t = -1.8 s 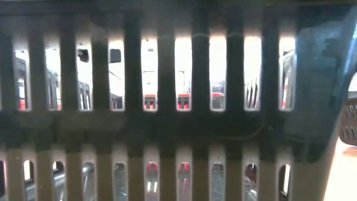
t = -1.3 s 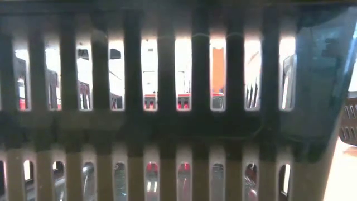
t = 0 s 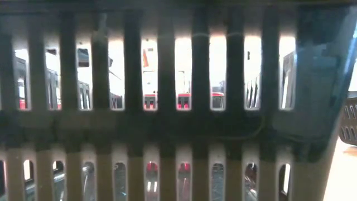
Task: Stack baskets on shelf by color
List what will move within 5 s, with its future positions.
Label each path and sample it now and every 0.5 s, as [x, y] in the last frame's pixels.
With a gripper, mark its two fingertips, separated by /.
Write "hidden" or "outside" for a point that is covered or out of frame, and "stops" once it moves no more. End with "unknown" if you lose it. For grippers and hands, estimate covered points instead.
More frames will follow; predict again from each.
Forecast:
red plastic basket: [158, 57] [159, 78] [167, 98] hidden hidden hidden hidden hidden hidden hidden hidden
red plastic basket: [181, 118] [181, 118] [181, 118] [181, 118] [181, 118] [181, 118] [181, 118] [181, 118] [180, 118] [167, 113] [149, 80]
right gripper: [166, 54]/[169, 55] [164, 74]/[167, 75] [172, 89]/[176, 87] [174, 92]/[178, 90] [173, 92]/[179, 92] [172, 59]/[178, 61] [177, 61]/[186, 62] [194, 78]/[204, 79] [208, 97]/[217, 97] [209, 101]/[214, 101] [196, 73]/[199, 74]

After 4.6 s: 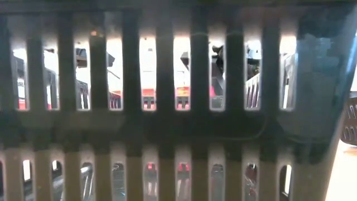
red plastic basket: [163, 112] [146, 71] [151, 57] [155, 70] [158, 80] [165, 92] [170, 100] [170, 101] stops
left gripper: [113, 63]/[115, 59] [113, 64]/[114, 60] [112, 69]/[114, 64] [113, 70]/[115, 66] [113, 74]/[115, 70] [112, 75]/[114, 72] [112, 75]/[114, 72] [112, 75]/[114, 71] [112, 72]/[115, 67] [110, 68]/[113, 64] [87, 68]/[89, 64]
right gripper: [209, 100]/[213, 101] [192, 66]/[196, 67] [167, 49]/[170, 51] [167, 62]/[170, 64] [169, 73]/[172, 75] [174, 86]/[177, 87] [176, 92]/[181, 93] [171, 80]/[179, 82] [164, 51]/[173, 52] [178, 34]/[187, 36] [195, 42]/[203, 44]

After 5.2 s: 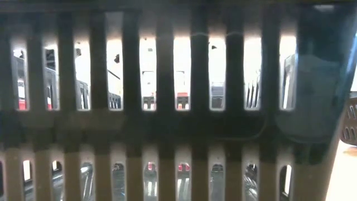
red plastic basket: hidden hidden hidden hidden [124, 116] [127, 116] [134, 116] [138, 116] [146, 113] [155, 111] [166, 91]
left gripper: [73, 69]/[74, 64] [80, 90]/[86, 86] [89, 95]/[95, 92] [99, 92]/[103, 88] [108, 88]/[111, 84] [105, 88]/[108, 84] [108, 89]/[110, 85] stops
right gripper: [199, 50]/[206, 52] [202, 59]/[210, 62] [191, 68]/[200, 71] [169, 77]/[181, 80] [148, 85]/[162, 88] [142, 87]/[159, 90] [143, 97]/[160, 100] [150, 91]/[163, 96] [162, 97]/[171, 100] [174, 104]/[179, 105] [173, 81]/[176, 82]

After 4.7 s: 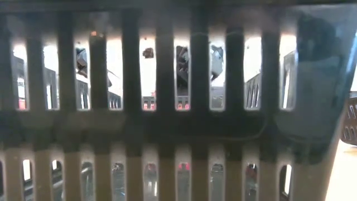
red plastic basket: [165, 106] [166, 81] [170, 76] [170, 78] [171, 83] [171, 90] [170, 96] [170, 98] [170, 100] stops
left gripper: [109, 88]/[112, 84] [109, 88]/[112, 84] [113, 86]/[116, 83] [113, 86]/[116, 83] [113, 86]/[116, 83] [113, 86]/[116, 83] [111, 86]/[114, 83] [105, 86]/[109, 83] [99, 86]/[104, 83] [73, 74]/[77, 70] [42, 58]/[46, 54]
right gripper: [179, 99]/[182, 100] [168, 69]/[172, 70] [173, 67]/[176, 68] [173, 69]/[176, 70] [173, 74]/[177, 75] [172, 80]/[177, 80] [180, 78]/[187, 80] [201, 68]/[210, 70] [222, 57]/[234, 60] [268, 56]/[280, 57] [328, 74]/[336, 73]

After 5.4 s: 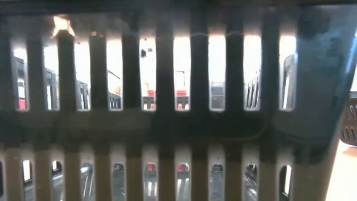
black slotted basket: [350, 122] [350, 120] [349, 118] hidden [127, 63] [131, 102] [132, 105] stops
left gripper: outside outside [87, 65]/[86, 55] outside outside outside outside outside outside [95, 34]/[97, 31] [95, 34]/[97, 31]
right gripper: [354, 93]/[356, 90] [352, 98]/[355, 97] [297, 83]/[301, 84] [163, 40]/[166, 42] [137, 70]/[140, 72] [134, 98]/[137, 99] [127, 96]/[137, 99] [129, 84]/[139, 87] [133, 70]/[142, 73] [141, 58]/[152, 57] [167, 59]/[177, 59]

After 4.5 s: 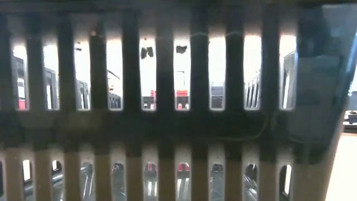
black slotted basket: [161, 114] [161, 114] [161, 114] [156, 93] [143, 39] [152, 51] [140, 84] [133, 88] [133, 98] [134, 103] [134, 104]
left gripper: [95, 34]/[97, 31] [95, 34]/[97, 31] [95, 34]/[97, 31] [95, 34]/[97, 31] [94, 34]/[96, 31] [93, 36]/[96, 33] [90, 45]/[92, 42] [88, 49]/[91, 46] [88, 51]/[90, 49] stops
right gripper: [141, 58]/[152, 57] [167, 59]/[177, 59] [193, 61]/[201, 60] [208, 56]/[215, 56] [206, 42]/[211, 44] [158, 61]/[162, 63] [144, 91]/[148, 92] [139, 95]/[142, 97] [140, 98]/[144, 99] [138, 82]/[141, 83] [131, 95]/[135, 96]

